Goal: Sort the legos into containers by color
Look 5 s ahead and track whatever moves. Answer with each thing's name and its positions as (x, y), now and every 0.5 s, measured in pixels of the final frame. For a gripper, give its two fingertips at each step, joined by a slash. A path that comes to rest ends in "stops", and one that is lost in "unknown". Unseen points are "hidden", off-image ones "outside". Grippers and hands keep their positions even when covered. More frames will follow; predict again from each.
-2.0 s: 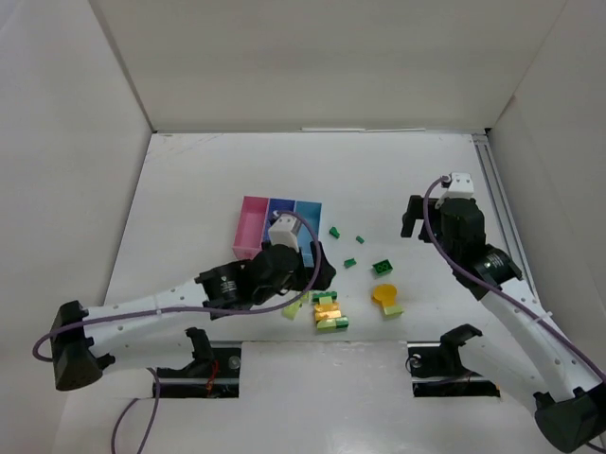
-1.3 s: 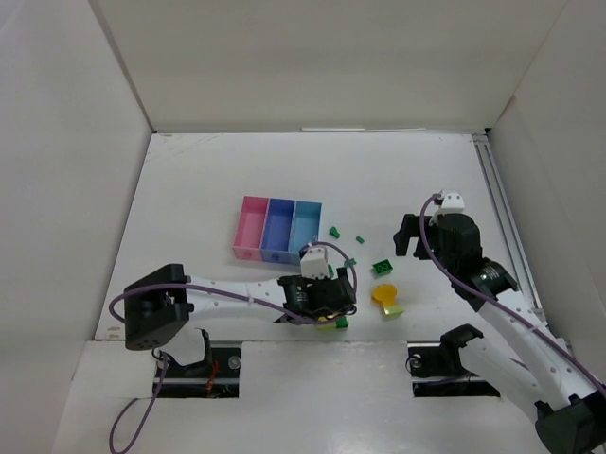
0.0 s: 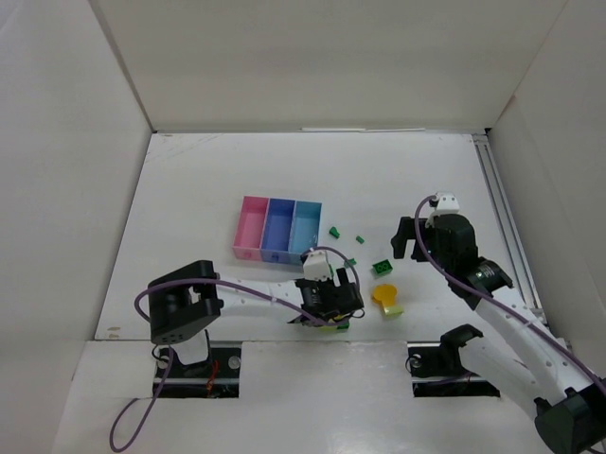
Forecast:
small green brick: (343, 324) (342, 325) (342, 325) (339, 295) (335, 260) (328, 247) (329, 241) (330, 239) (329, 237) (329, 236) (340, 243)
long orange brick: (329, 317) hidden hidden hidden hidden (305, 236) (305, 231) (305, 230) (308, 230) (304, 229) (285, 217)
orange brick: hidden hidden hidden hidden (304, 247) (300, 232) (301, 228) (301, 227) (304, 227) (300, 226) (281, 214)
lime square brick: hidden hidden hidden hidden hidden (303, 226) (303, 221) (303, 221) (306, 220) (302, 219) (283, 208)
long green brick: hidden hidden hidden hidden (308, 235) (300, 221) (300, 217) (299, 215) (301, 216) (297, 215) (278, 204)
robot's left gripper: (315, 304)/(345, 298) (312, 310)/(346, 305) (313, 314)/(340, 311) (318, 313)/(340, 310) (303, 255)/(325, 246) (295, 239)/(316, 231) (296, 235)/(318, 227) (296, 232)/(317, 223) (297, 235)/(319, 225) (295, 233)/(315, 223) (276, 224)/(295, 212)
robot's right gripper: (392, 239)/(424, 238) (393, 241)/(425, 240) (393, 241)/(425, 240) (393, 242)/(425, 241) (383, 243)/(408, 225) (339, 250)/(349, 227) (327, 249)/(335, 228) (323, 245)/(328, 230) (321, 245)/(326, 232) (320, 241)/(323, 234) (333, 246)/(338, 239)

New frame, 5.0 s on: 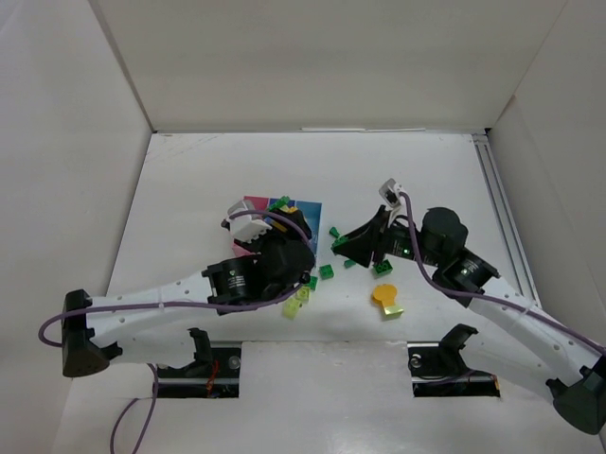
small green brick: (340, 243) hidden (306, 244) (300, 250) hidden (299, 251) (299, 251) hidden hidden (299, 251) hidden
lime sloped brick: hidden hidden hidden (288, 223) (291, 218) (292, 219) (291, 218) (299, 242) (283, 237) hidden (278, 244)
long orange brick: (286, 217) (263, 221) (259, 222) (271, 218) (278, 213) (278, 215) (278, 213) (269, 216) (258, 223) (258, 225) (263, 223)
orange brick: (281, 214) (259, 219) (255, 220) (264, 216) (270, 211) (272, 213) (271, 211) (260, 212) (247, 218) (248, 220) (254, 218)
lime square brick: (283, 208) hidden hidden hidden (272, 207) (272, 210) (270, 208) (256, 209) (243, 213) (243, 216) (248, 214)
long green brick: (278, 203) (261, 210) (258, 212) (262, 208) (267, 204) (268, 205) (266, 204) (251, 206) (237, 210) (238, 213) (244, 210)
robot's left gripper: (277, 224)/(297, 212) (257, 233)/(276, 219) (256, 236)/(275, 222) (263, 232)/(279, 217) (270, 226)/(284, 210) (272, 228)/(285, 212) (270, 225)/(283, 209) (258, 227)/(270, 210) (240, 232)/(253, 215) (241, 237)/(255, 219) (246, 235)/(260, 218)
robot's right gripper: (333, 247)/(338, 239) (306, 228)/(314, 222) (298, 231)/(315, 220) (308, 246)/(322, 222) (289, 255)/(299, 235) (281, 240)/(288, 229) (281, 237)/(286, 230) (293, 251)/(298, 244) (274, 238)/(280, 231) (272, 236)/(281, 228) (280, 248)/(290, 230)

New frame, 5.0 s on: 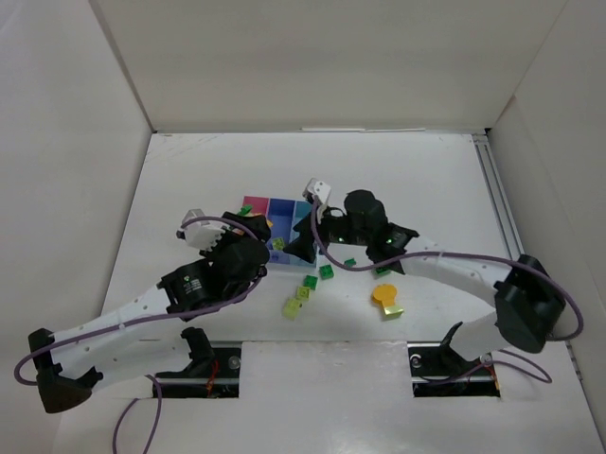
long orange brick: (264, 223) (271, 219) (272, 216) (270, 213) (267, 212) (269, 214) (272, 214) (287, 228) (289, 244) (265, 222) (248, 219)
orange brick: (255, 218) (261, 214) (263, 210) (259, 208) (255, 207) (257, 208) (260, 207) (274, 215) (259, 209) (241, 215) (232, 223)
lime square brick: (249, 214) (255, 210) (256, 206) (252, 204) (248, 205) (250, 206) (252, 204) (266, 212) (252, 206) (237, 210) hidden
long green brick: (244, 210) (250, 205) (252, 202) (247, 200) (243, 201) (244, 201) (247, 201) (261, 207) (247, 202) (229, 208) (229, 215)
robot's left gripper: (247, 234)/(260, 217) (254, 228)/(267, 212) (255, 225)/(268, 209) (252, 222)/(265, 206) (248, 222)/(260, 206) (251, 223)/(263, 207) (254, 222)/(266, 206) (269, 232)/(283, 218) (253, 224)/(267, 208) (230, 233)/(244, 216) (229, 238)/(247, 224)
robot's right gripper: (282, 249)/(292, 229) (272, 250)/(278, 231) (263, 240)/(269, 227) (258, 236)/(264, 226) (255, 239)/(264, 224) (251, 234)/(261, 218) (254, 228)/(259, 220) (272, 242)/(277, 234) (283, 260)/(285, 252) (253, 231)/(259, 224) (245, 237)/(253, 230)

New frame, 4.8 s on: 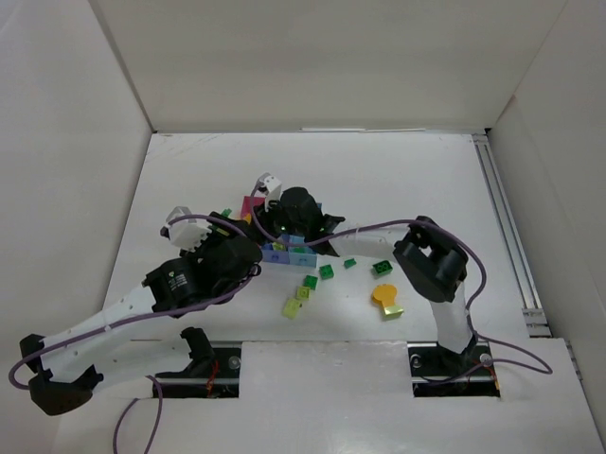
orange brick: (231, 222) (233, 225) (279, 244) (314, 258) (320, 263) hidden (324, 264) hidden hidden hidden hidden
long green brick: (224, 215) (236, 215) (281, 232) (318, 246) (330, 253) hidden (338, 246) (348, 237) (364, 221) (373, 215) (374, 217)
robot's left gripper: (227, 239)/(242, 222) (234, 237)/(254, 226) (271, 238)/(293, 242) (303, 251)/(321, 267) (315, 256)/(330, 275) (316, 252)/(330, 272) (314, 252)/(328, 271) (311, 252)/(326, 272) (289, 236)/(311, 246) (239, 204)/(259, 195) (240, 216)/(259, 207)
robot's right gripper: (242, 233)/(249, 227) (241, 239)/(255, 227) (307, 218)/(325, 207) (354, 235)/(364, 218) (338, 254)/(346, 242) (327, 259)/(334, 252) (327, 254)/(331, 250) (353, 224)/(358, 222) (361, 218)/(367, 216) (369, 218)/(375, 216) (370, 221)/(376, 219)

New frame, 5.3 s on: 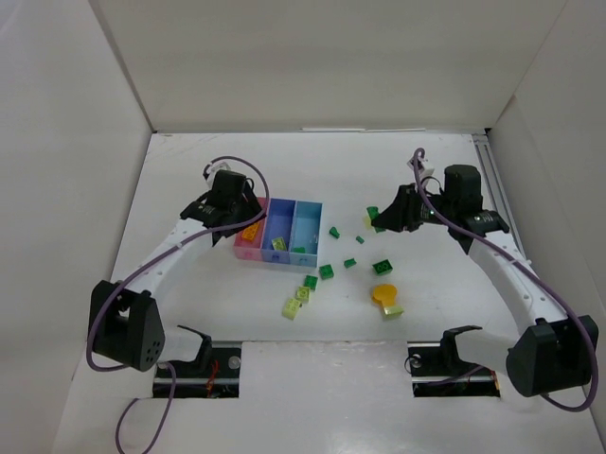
lime square brick: (368, 221) (369, 223) (363, 225) (339, 226) (329, 226) hidden hidden hidden hidden hidden hidden
long green brick: (375, 219) (376, 220) (369, 222) (346, 223) (334, 221) (328, 217) (322, 213) (312, 219) (309, 217) hidden hidden
robot's left gripper: (242, 224)/(260, 215) (241, 226)/(265, 214) (255, 216)/(285, 208) (325, 221)/(344, 239) (337, 230)/(341, 238) (330, 228)/(335, 235) (287, 230)/(296, 230) (268, 233)/(277, 231) (260, 217)/(270, 215) (265, 206)/(275, 205) (266, 213)/(276, 212)
robot's right gripper: (372, 221)/(378, 219) (373, 222)/(379, 220) (367, 227)/(371, 224) (340, 231)/(340, 224) (332, 229)/(331, 222) (340, 219)/(340, 213) (319, 218)/(325, 213) (306, 225)/(314, 223) (303, 227)/(311, 224) (308, 210)/(317, 204) (302, 217)/(310, 211)

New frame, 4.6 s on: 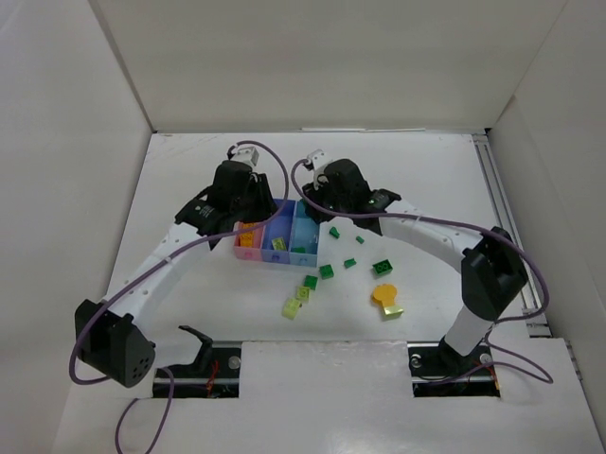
lime curved brick: (392, 310) (392, 310) (392, 310) (392, 310) (392, 310) (392, 310) (392, 310) (392, 310) (395, 328) (399, 357) (399, 376)
robot's left gripper: (265, 209)/(275, 208) (267, 213)/(276, 212) (272, 219)/(282, 219) (270, 217)/(290, 218) (264, 206)/(296, 208) (275, 252)/(306, 258) (287, 312)/(318, 317) (280, 315)/(312, 317) (283, 313)/(314, 314) stops
robot's right gripper: (306, 211)/(315, 206) (301, 216)/(310, 208) (306, 208)/(320, 198) (329, 197)/(348, 189) (355, 206)/(377, 200) (368, 223)/(398, 219) (374, 249)/(404, 246) (376, 271)/(406, 268) (374, 304)/(404, 298) (375, 303)/(395, 298) (378, 300)/(389, 297)

